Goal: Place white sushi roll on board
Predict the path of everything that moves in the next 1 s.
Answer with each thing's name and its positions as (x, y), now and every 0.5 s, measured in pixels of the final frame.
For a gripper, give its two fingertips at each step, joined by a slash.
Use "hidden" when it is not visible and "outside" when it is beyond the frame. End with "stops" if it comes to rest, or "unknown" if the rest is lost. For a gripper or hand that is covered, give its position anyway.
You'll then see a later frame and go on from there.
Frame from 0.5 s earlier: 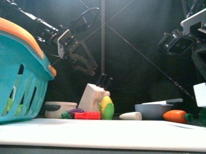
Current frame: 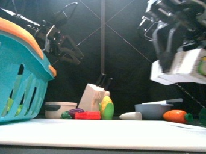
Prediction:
white sushi roll: (183, 67) (139, 86) (129, 102)
left gripper: (83, 57)/(79, 64) (80, 57)/(76, 63) (79, 57)/(75, 64)
right gripper: (165, 73)/(191, 71) (123, 88)/(145, 89) (113, 103)/(135, 103)

